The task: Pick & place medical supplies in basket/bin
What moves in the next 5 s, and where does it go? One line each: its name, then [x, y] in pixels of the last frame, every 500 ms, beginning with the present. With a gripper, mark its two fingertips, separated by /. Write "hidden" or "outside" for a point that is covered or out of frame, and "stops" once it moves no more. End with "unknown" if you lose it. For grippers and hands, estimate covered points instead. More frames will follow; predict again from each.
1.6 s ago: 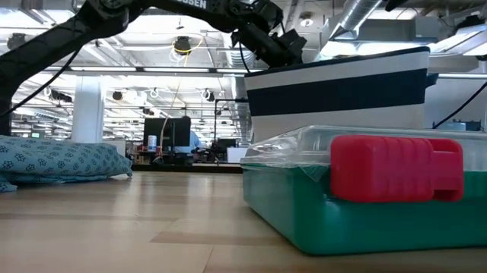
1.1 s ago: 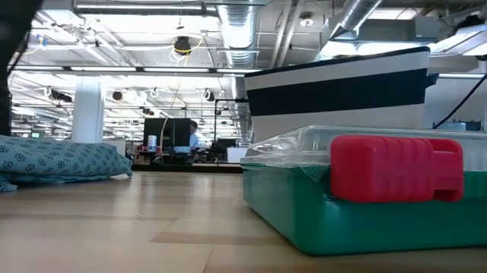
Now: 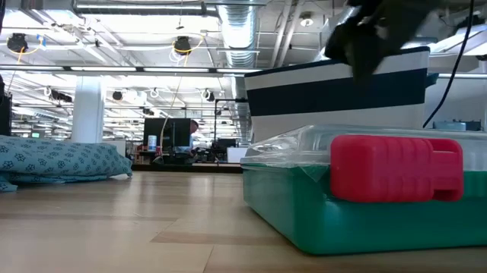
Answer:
green first aid box with clear lid and red latch: [380, 190] [380, 190] [380, 190] [378, 189] [366, 188] [311, 182] [308, 181] [318, 180] stops
robot's left gripper: outside outside outside outside outside outside outside outside [199, 8]/outside [255, 112]/[256, 101] [276, 147]/[277, 140]
robot's right gripper: [398, 49]/[365, 81] outside outside/[449, 77] outside outside/[474, 126] [455, 124]/[395, 131] [397, 109]/[374, 123] [350, 35]/[326, 91] outside outside outside

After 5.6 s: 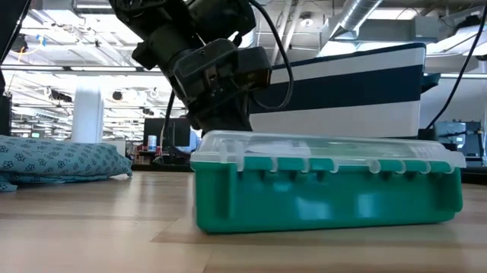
green first aid box with clear lid and red latch: [327, 181] [323, 181] [319, 180] [309, 167] [291, 150] [269, 169] [269, 169] stops
robot's left gripper: [262, 172]/[263, 167] [271, 165]/[273, 159] [257, 170]/[259, 164] [250, 172]/[250, 169] [291, 84]/[291, 84] [287, 13]/[287, 13] [274, 116]/[273, 114] [266, 162]/[265, 161] [281, 112]/[281, 111] [269, 153]/[270, 152] [258, 170]/[258, 169]

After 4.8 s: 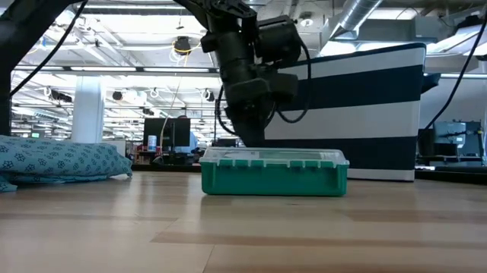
green first aid box with clear lid and red latch: [274, 171] [269, 171] [291, 91] [308, 2] hidden hidden hidden hidden hidden hidden hidden
robot's left gripper: [263, 164]/[263, 163] [258, 172]/[258, 172] [278, 113]/[278, 113] outside [294, 78]/[295, 78] [296, 93]/[300, 93] [294, 26]/[299, 23] outside outside outside outside
robot's right gripper: outside outside outside outside outside outside outside outside outside outside [402, 70]/[401, 88]

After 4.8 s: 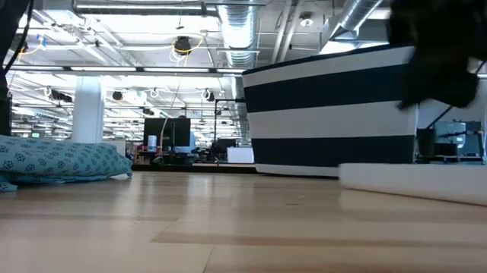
white and blue gauze package: [426, 182] [419, 182] [419, 182] [419, 182] [415, 182] [412, 183] [412, 182] [413, 178] [414, 174] [424, 156] [407, 49]
robot's left gripper: outside outside [229, 12]/[229, 12] [333, 48]/[333, 48] [408, 119]/[408, 119] [385, 161]/[385, 161] [371, 189]/[371, 189] [372, 210]/[372, 210] [359, 213]/[359, 213] [359, 213]/[359, 213] [300, 85]/[300, 85]
robot's right gripper: [402, 92]/[403, 108] [473, 83]/[471, 99] outside outside [481, 160]/outside [461, 163]/[468, 186] [466, 166]/[472, 194] [466, 155]/[475, 188] [452, 159]/[461, 193] [430, 157]/[432, 184] [405, 61]/[399, 90]

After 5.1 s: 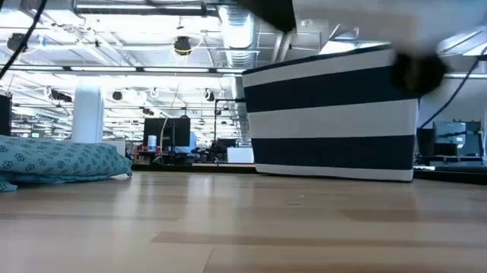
robot's left gripper: [290, 44]/[290, 44] outside outside outside outside outside outside outside outside outside outside
robot's right gripper: [380, 0]/[372, 31] outside [358, 89]/[363, 87] [347, 116]/[354, 114] [362, 10]/[366, 15] outside outside/[404, 1] [406, 6]/[393, 18] outside/[397, 10] outside/[405, 6] outside

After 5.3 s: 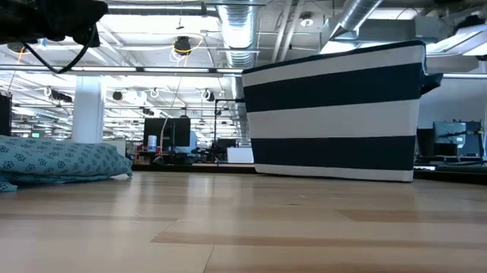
robot's left gripper: [106, 5]/[106, 5] [102, 12]/[102, 12] [107, 26]/[107, 26] [110, 49]/[110, 49] [108, 53]/[108, 53] stops
robot's right gripper: outside outside/[435, 2] [436, 17]/[410, 31] [438, 34]/[412, 48] [444, 35]/[415, 51] stops

